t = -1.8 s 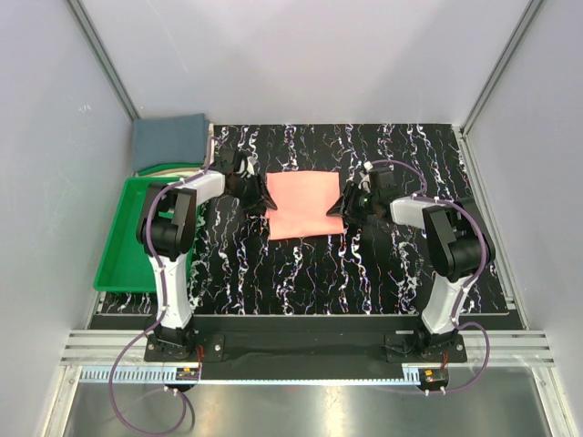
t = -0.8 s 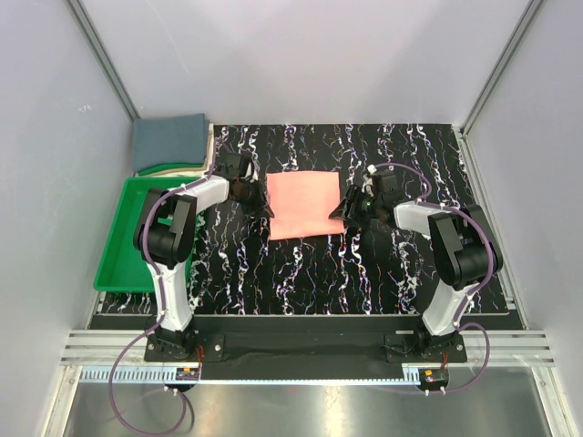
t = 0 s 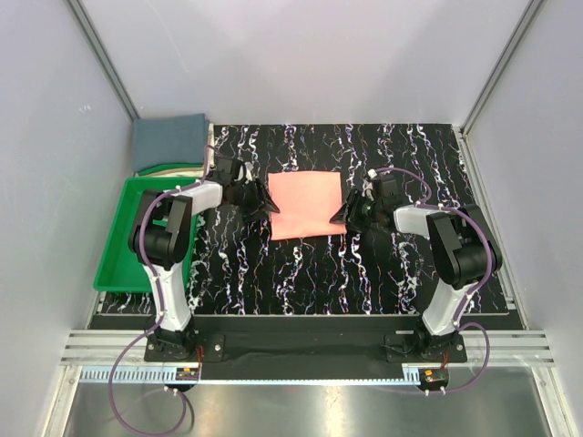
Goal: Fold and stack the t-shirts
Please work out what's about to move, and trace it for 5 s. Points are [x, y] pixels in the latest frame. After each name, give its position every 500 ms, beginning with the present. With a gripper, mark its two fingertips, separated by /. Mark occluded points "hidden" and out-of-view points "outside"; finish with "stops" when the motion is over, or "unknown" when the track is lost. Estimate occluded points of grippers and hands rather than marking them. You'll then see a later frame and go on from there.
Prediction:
folded pink t-shirt: [306, 205] [306, 205] [308, 204] [305, 203] [302, 206] [302, 206] [299, 206] [275, 194] [245, 174] [216, 153] [190, 134]
robot's left gripper: [269, 217]/[278, 211] [267, 206]/[279, 201] [279, 203]/[279, 203] [276, 196]/[276, 196] [268, 201]/[272, 200] [261, 205]/[273, 200] [271, 200]/[271, 200] [254, 182]/[254, 182] [214, 130]/[214, 130] [172, 112]/[172, 112] [163, 111]/[163, 111]
robot's right gripper: [331, 221]/[340, 226] [331, 220]/[341, 226] [333, 210]/[345, 215] [335, 209]/[348, 215] [337, 206]/[350, 212] [338, 204]/[351, 210] [338, 206]/[352, 212] [339, 205]/[353, 211] [338, 205]/[352, 211] [333, 202]/[347, 208] [330, 204]/[344, 211]

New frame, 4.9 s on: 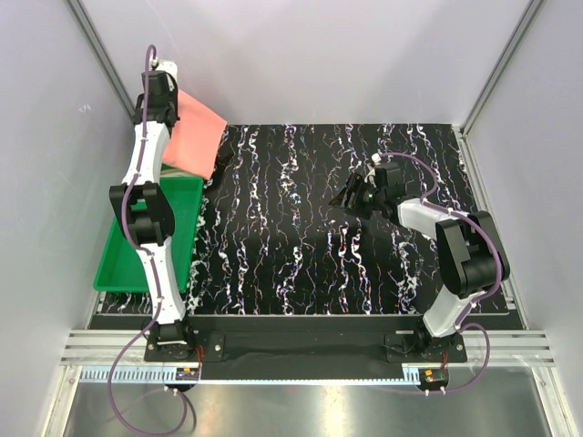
folded pink t-shirt: [190, 134] [187, 132] [183, 130] [178, 128] [173, 131] [170, 139] [168, 142] stops
robot's left gripper: [163, 111]/[163, 111] [155, 119]/[155, 119] [152, 118]/[152, 118] [147, 109]/[147, 109] [137, 113]/[137, 113] [136, 128]/[136, 128] [125, 125]/[141, 118] [160, 118]/[160, 118] [206, 154]/[206, 154] [256, 194]/[276, 205] [252, 211]/[272, 225]
robot's right gripper: [330, 204]/[344, 210] [330, 204]/[344, 210] [331, 204]/[344, 210] [330, 204]/[344, 211] [331, 205]/[344, 211] [329, 207]/[343, 214] [329, 206]/[343, 212] [328, 206]/[342, 212] [334, 188]/[353, 197] [359, 203]/[382, 210] [369, 206]/[391, 215]

